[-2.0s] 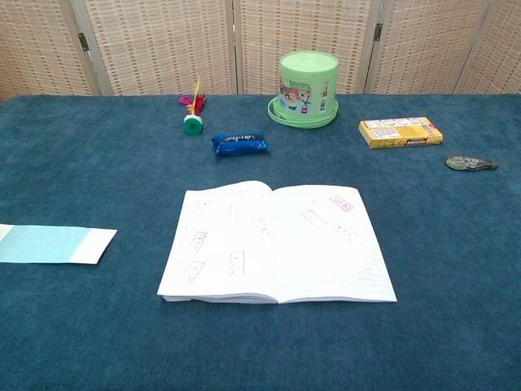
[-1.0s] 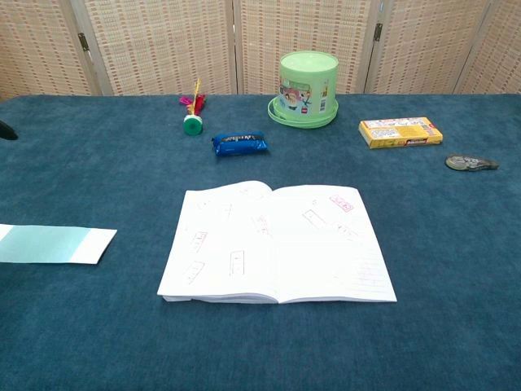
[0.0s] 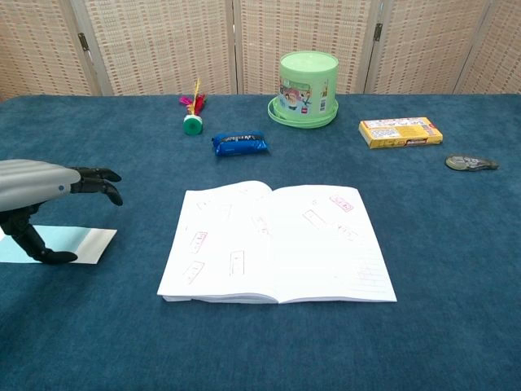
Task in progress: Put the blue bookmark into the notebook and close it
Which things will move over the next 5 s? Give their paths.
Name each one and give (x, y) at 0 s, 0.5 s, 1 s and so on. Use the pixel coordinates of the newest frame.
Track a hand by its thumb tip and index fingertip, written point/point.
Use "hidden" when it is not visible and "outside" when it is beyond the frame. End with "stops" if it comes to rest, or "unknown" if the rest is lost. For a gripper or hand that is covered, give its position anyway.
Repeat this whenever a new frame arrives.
light blue bookmark with tassel: (36, 244) (36, 244) (36, 244) (36, 244) (36, 244) (35, 241) (69, 202) (164, 158) (270, 189) (312, 208) (329, 231)
left robot hand: (76, 257)/(121, 204) (76, 266)/(113, 218) (64, 275)/(103, 228) (71, 269)/(103, 228) (76, 265)/(102, 228) (75, 262)/(97, 230) (99, 229)/(126, 194) (181, 194)/(214, 160) (274, 221)/(317, 191) (315, 239)/(363, 214) (321, 267)/(393, 239)

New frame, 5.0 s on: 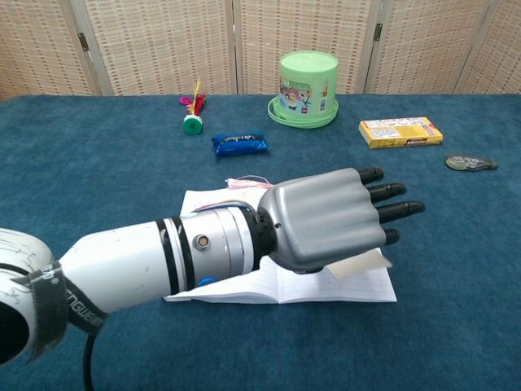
light blue bookmark with tassel: (329, 231) (325, 240) (325, 240) (325, 240) (325, 240) (325, 240) (324, 240) (322, 241) (316, 241) stops
left robot hand: (321, 267)/(393, 239) (285, 242)/(367, 190) (169, 180)/(218, 112) (49, 169)/(83, 92) (0, 179)/(20, 100) outside outside outside outside outside outside
right robot hand: outside outside outside outside (494, 258)/(472, 236) (440, 293)/(405, 278) (414, 296)/(384, 283) (406, 299)/(376, 287) (382, 301)/(353, 288) (376, 298)/(341, 276) (348, 314)/(273, 230)

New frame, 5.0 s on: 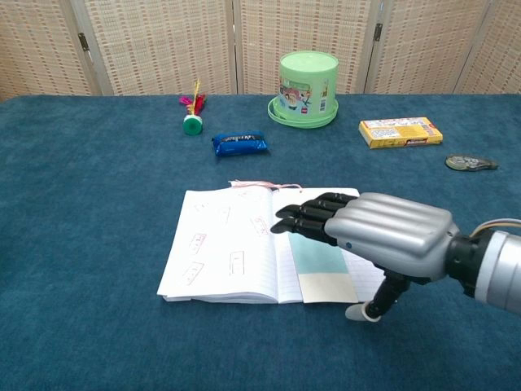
light blue bookmark with tassel: (316, 241) (309, 236) (305, 235) (305, 235) (303, 237) (299, 239) stops
left robot hand: outside outside outside outside outside outside outside (0, 200)/(5, 125) (49, 215)/(102, 147) (114, 269)/(177, 202) (156, 294)/(221, 228)
right robot hand: (348, 314)/(273, 230) (318, 301)/(248, 226) (312, 290)/(243, 213) (342, 240)/(310, 222) (330, 257)/(298, 239) (321, 261)/(291, 243) (320, 253)/(289, 235) (393, 191)/(355, 162) outside outside outside

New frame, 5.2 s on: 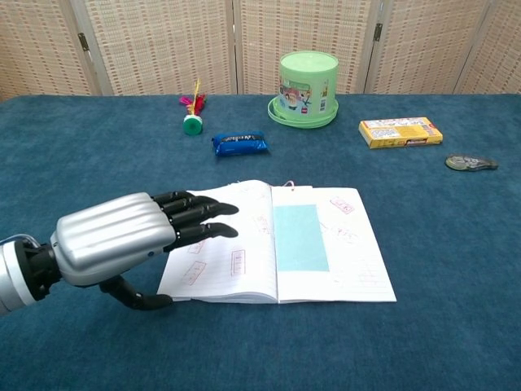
light blue bookmark with tassel: (299, 239) (299, 239) (298, 237) (304, 234) (301, 232) (278, 235) (265, 242) (270, 245) (271, 245) hidden hidden
white and yellow notebook: (276, 244) (276, 244) (275, 242) (284, 234) (282, 229) (262, 234) (260, 240) (282, 241) (292, 245) (294, 251) (294, 251)
left robot hand: (171, 301)/(236, 235) (177, 307)/(242, 242) (181, 294)/(233, 238) (202, 268)/(227, 235) (207, 243)/(213, 229) (183, 239)/(186, 230) (185, 245)/(197, 236) (225, 229)/(264, 210) (224, 201)/(280, 152) (141, 168)/(171, 90) (0, 155)/(7, 75)

